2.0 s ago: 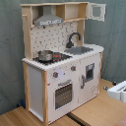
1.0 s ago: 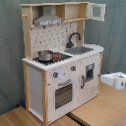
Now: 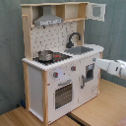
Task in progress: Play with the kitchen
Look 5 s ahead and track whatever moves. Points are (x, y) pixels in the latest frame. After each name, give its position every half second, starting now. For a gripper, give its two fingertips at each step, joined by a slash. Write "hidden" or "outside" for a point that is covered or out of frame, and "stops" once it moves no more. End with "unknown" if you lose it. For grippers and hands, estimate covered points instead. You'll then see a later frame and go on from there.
gripper: (94, 60)/(102, 60) (95, 51)/(103, 54) (99, 41)/(106, 46) (104, 32)/(110, 39) (111, 22)/(115, 31) (117, 15)/(119, 26) (121, 11)/(122, 23) (124, 8)/(123, 22) outside/(124, 18) outside/(124, 14) outside

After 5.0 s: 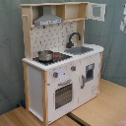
white toy microwave door: (96, 12) (96, 12) (96, 12) (96, 12) (96, 12) (96, 12) (96, 12) (95, 12) (95, 12) (91, 12) (87, 12)
gripper: outside outside outside (124, 9)/(124, 9) (124, 6)/(124, 6) (123, 7)/(123, 7) (118, 8)/(118, 8) (113, 10)/(113, 10) (105, 10)/(105, 10) (97, 12)/(97, 12) (91, 11)/(91, 11)

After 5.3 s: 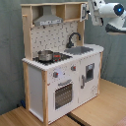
white toy microwave door: (84, 12) (82, 12) (80, 12) (78, 12) (77, 12) stops
gripper: (88, 11)/(88, 11) (83, 11)/(83, 11) (79, 11)/(79, 11) (76, 11)/(76, 11) (73, 10)/(73, 10) (72, 10)/(72, 10) (70, 10)/(70, 10) (71, 5)/(71, 5) outside/(72, 10) outside/(73, 10) outside/(75, 9)

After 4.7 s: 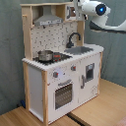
gripper: outside/(73, 10) outside/(76, 10) (77, 0)/(79, 12) (79, 5)/(81, 16) (80, 10)/(83, 20) (76, 21)/(80, 29) (70, 35)/(75, 41) (67, 50)/(73, 53) (66, 63)/(73, 64) (67, 73)/(73, 74) (66, 78)/(73, 78)

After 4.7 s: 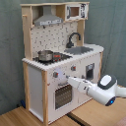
gripper: (67, 76)/(73, 77) (65, 78)/(72, 77) (63, 74)/(71, 73) (61, 75)/(69, 73) (57, 76)/(64, 73) (52, 76)/(60, 73) (55, 75)/(55, 75) stops

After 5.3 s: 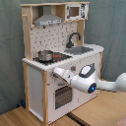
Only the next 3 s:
gripper: (55, 74)/(55, 74) (55, 74)/(55, 74) (55, 74)/(55, 74) (55, 74)/(55, 74) (54, 70)/(56, 79) (57, 71)/(59, 80) (62, 72)/(64, 81)

